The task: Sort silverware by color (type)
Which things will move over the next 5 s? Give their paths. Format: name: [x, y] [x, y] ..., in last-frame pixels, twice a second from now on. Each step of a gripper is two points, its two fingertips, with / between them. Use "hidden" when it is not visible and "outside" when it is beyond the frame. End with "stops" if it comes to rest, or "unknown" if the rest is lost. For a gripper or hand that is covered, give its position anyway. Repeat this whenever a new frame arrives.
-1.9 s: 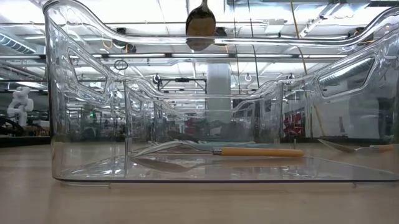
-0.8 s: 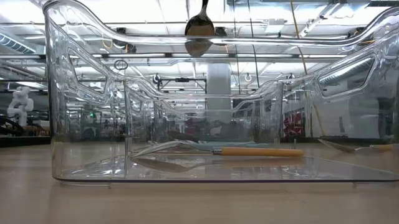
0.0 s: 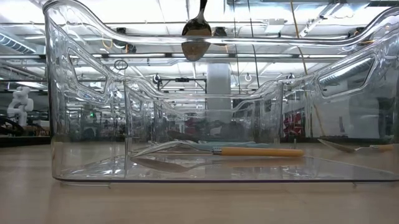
yellow-handled spoon: [198, 29] [198, 30] [201, 32] [204, 33] [213, 30] [232, 19] [244, 12] hidden hidden hidden hidden

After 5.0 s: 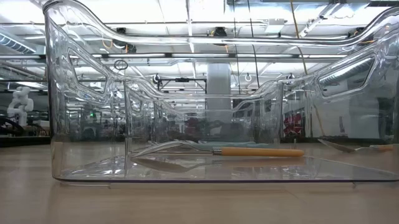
yellow-handled spoon: hidden hidden hidden [190, 16] [193, 18] [195, 19] [194, 19] [193, 18] [193, 16] [179, 11] [171, 12]
robot's left gripper: outside outside [209, 5]/[209, 5] [168, 32]/[167, 32] [159, 38]/[159, 38] [155, 41]/[155, 41] [155, 41]/[155, 41] [155, 41]/[155, 41] [165, 35]/[164, 35] [160, 18]/[154, 20] outside

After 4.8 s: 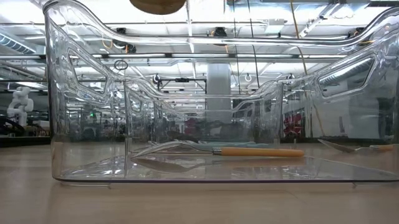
yellow-handled spoon: [160, 5] [187, 22] [209, 40] [210, 65] [210, 90] [212, 116] [215, 143] [217, 152] stops
robot's left gripper: outside [116, 2]/[103, 2] [111, 2]/[98, 1] [113, 1]/[101, 1] [120, 7]/[110, 7] stops
robot's right gripper: outside outside [269, 11]/[266, 9] [262, 29]/[258, 26] [257, 54]/[252, 51] [252, 57]/[247, 55] [256, 54]/[243, 53] [255, 47]/[241, 48] [287, 28]/[274, 33] [304, 63]/[295, 61] [328, 83]/[323, 80]

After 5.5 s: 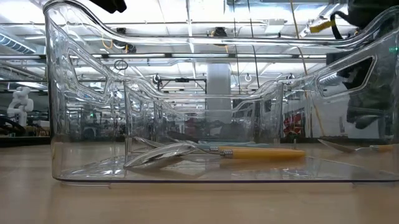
yellow-handled spoon: [367, 148] [367, 148] [367, 148] [367, 148] [353, 139] [341, 124] [325, 86] [306, 53] [293, 33] [291, 28] [284, 26]
robot's left gripper: [125, 11]/[117, 11] [125, 11]/[117, 11] [125, 11]/[117, 11] [125, 11]/[117, 11] [125, 11]/[117, 11] [125, 11]/[117, 11] [148, 5]/[146, 5] outside outside outside outside
robot's right gripper: [354, 117]/[347, 112] [358, 125]/[352, 121] [362, 140]/[355, 134] [363, 145]/[362, 144] [345, 134]/[345, 134] [327, 117]/[327, 117] [302, 75]/[302, 75] [291, 42]/[291, 42] [270, 17]/[270, 17] [262, 1]/[262, 1] outside

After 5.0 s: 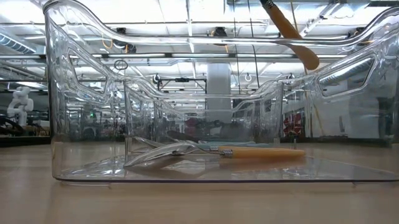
yellow-handled spoon: [284, 26] [280, 28] [277, 26] [280, 17] [283, 9] [285, 5] [287, 1] [274, 4] [273, 4] [264, 4] [237, 10]
robot's right gripper: outside outside outside outside outside outside outside/[266, 8] outside/[254, 9] [266, 4]/[256, 13] [270, 5]/[261, 13] [274, 27]/[267, 33]

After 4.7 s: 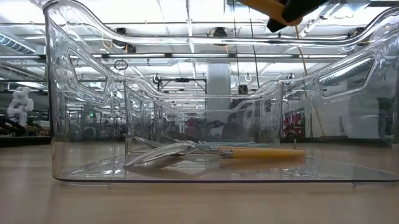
yellow-handled spoon: [259, 4] [223, 14] [224, 12] [224, 9] [222, 13] [215, 24] [210, 32] [205, 62] [208, 73] [210, 104] [209, 144]
robot's left gripper: outside outside outside outside outside outside outside [101, 9]/[103, 11] [87, 15]/[84, 14] [81, 23]/[77, 22] [74, 26]/[68, 24]
robot's right gripper: [274, 15]/[266, 22] [272, 31]/[265, 36] [269, 32]/[263, 37] [270, 28]/[265, 34] [273, 16]/[267, 24] [270, 46]/[266, 51] [268, 51]/[264, 56] [264, 73]/[261, 76] [266, 80]/[263, 83] [271, 85]/[268, 86] [272, 85]/[267, 87]

